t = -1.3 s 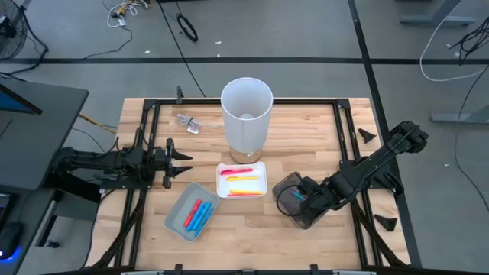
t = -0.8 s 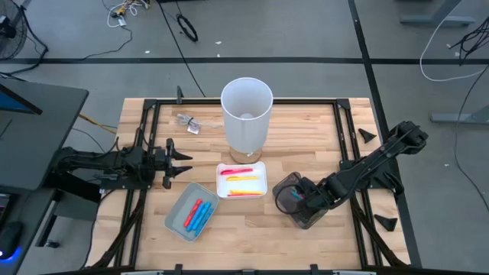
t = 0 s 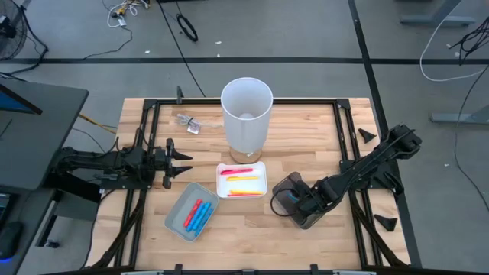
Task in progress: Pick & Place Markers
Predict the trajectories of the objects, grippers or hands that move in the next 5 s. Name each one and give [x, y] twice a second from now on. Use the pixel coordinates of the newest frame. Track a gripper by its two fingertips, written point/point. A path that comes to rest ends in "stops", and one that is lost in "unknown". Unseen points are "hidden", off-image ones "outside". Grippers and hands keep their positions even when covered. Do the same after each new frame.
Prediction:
robot's right gripper: [302, 205]/[302, 204] [299, 208]/[302, 204] [298, 211]/[303, 204] [294, 202]/[298, 194] [283, 167]/[288, 159] [285, 139]/[290, 131] [306, 119]/[312, 114] [314, 117]/[320, 112] [316, 120]/[323, 115] [313, 124]/[319, 118] [313, 124]/[319, 118]

